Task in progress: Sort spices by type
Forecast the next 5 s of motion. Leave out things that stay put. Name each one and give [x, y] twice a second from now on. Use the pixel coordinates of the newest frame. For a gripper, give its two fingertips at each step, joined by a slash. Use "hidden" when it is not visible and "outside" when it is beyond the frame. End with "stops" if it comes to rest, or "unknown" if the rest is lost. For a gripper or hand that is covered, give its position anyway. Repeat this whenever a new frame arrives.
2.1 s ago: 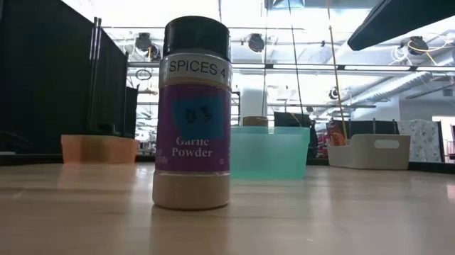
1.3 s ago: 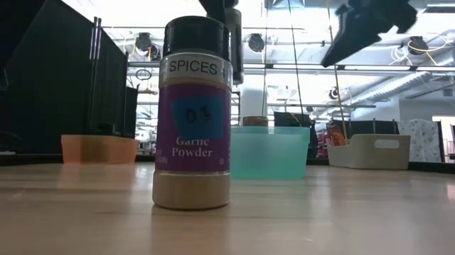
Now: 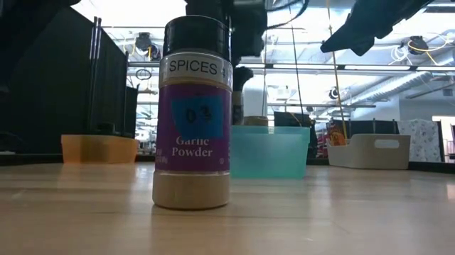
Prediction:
spice jar with brown lid: [230, 115] hidden [224, 134] [222, 140] stops
robot's left gripper: [235, 113]/[219, 111] [224, 128]/[207, 125] [231, 127]/[213, 125] [231, 100]/[215, 99] [222, 57]/[215, 52] [198, 32]/[197, 31] [162, 31]/[168, 33] [133, 12]/[145, 11] [131, 7]/[143, 5] stops
robot's right gripper: [322, 49]/[322, 49] [321, 49]/[321, 49] [321, 49]/[321, 49] [321, 49]/[321, 49] [298, 57]/[298, 57] [260, 64]/[260, 64] [231, 75]/[231, 75] [218, 101]/[218, 101] [219, 105]/[219, 105] [221, 107]/[221, 107] [216, 96]/[216, 96]

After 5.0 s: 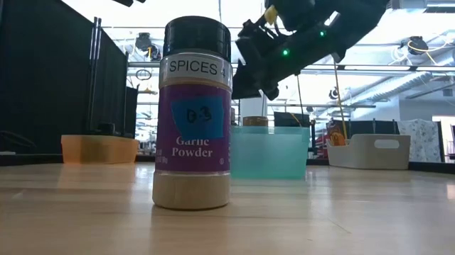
robot's left gripper: [133, 8]/[146, 4] [168, 45]/[174, 48] [211, 113]/[211, 113] [209, 124]/[209, 124] [205, 128]/[205, 128] [238, 74]/[238, 74] [226, 101]/[226, 101] [225, 109]/[225, 109] [218, 113]/[218, 113] [207, 104]/[207, 104] [206, 64]/[206, 64]
robot's right gripper: [216, 96]/[216, 96] [242, 57]/[242, 57] [263, 67]/[263, 67] [263, 69]/[263, 69] [264, 71]/[264, 71] [266, 77]/[266, 77] [267, 78]/[267, 78] [267, 78]/[267, 78] [268, 79]/[268, 79] [269, 80]/[269, 80] [269, 75]/[269, 75]

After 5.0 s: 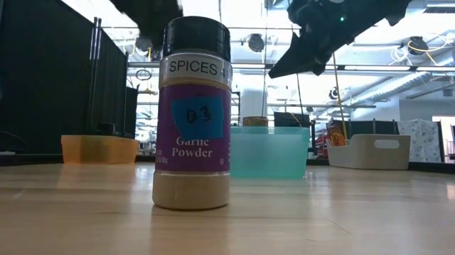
garlic powder bottle with purple label: [194, 113] [194, 113] [194, 113] [194, 113] [194, 113] [193, 115] [214, 98] [200, 59] [200, 61] [198, 55] [193, 40]
robot's left gripper: [206, 64]/[206, 64] [163, 3]/[162, 1] outside outside outside outside outside [179, 4]/outside [203, 28]/outside [206, 35]/[206, 18] [200, 14]/outside
robot's right gripper: [269, 75]/[269, 75] [268, 14]/[268, 14] outside outside [260, 82]/[251, 115] [158, 119]/[181, 131] [193, 110]/[198, 112] [188, 73]/[193, 76] [187, 75]/[192, 77] [187, 75]/[192, 77] [179, 66]/[193, 74]

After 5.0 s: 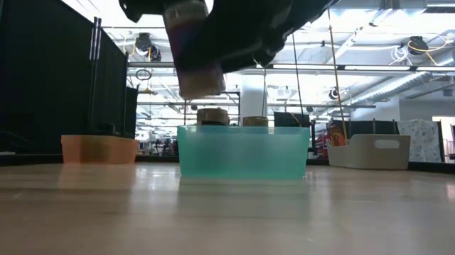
garlic powder bottle with purple label: [193, 40] [143, 61] [94, 81] [89, 96] [87, 110] [90, 125] [83, 140] stops
robot's left gripper: [200, 14]/outside [137, 39]/[147, 31] [93, 67]/[108, 68] [97, 75]/[111, 79] [85, 99]/[100, 103] [91, 107]/[106, 110] [89, 107]/[109, 110] [107, 96]/[125, 94] [164, 12]/outside [162, 20]/[172, 12] [133, 36]/[134, 26]
robot's right gripper: [179, 66]/[193, 74] [209, 43]/[224, 55] [208, 56]/[222, 61] [206, 59]/[219, 63] [206, 59]/[219, 64] [206, 59]/[220, 64] [206, 60]/[220, 64] [208, 56]/[218, 59] outside/[237, 5] outside outside/[319, 1]

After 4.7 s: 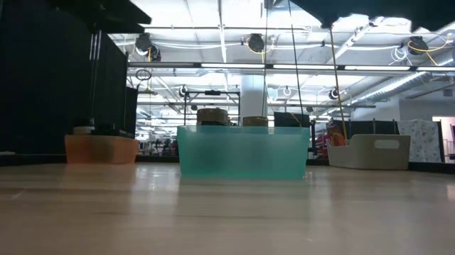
robot's left gripper: [147, 30]/[153, 22] [124, 47]/[123, 35] [123, 56]/[128, 48] [121, 66]/[130, 61] stops
robot's right gripper: outside outside/[336, 4] outside outside/[368, 6] stops

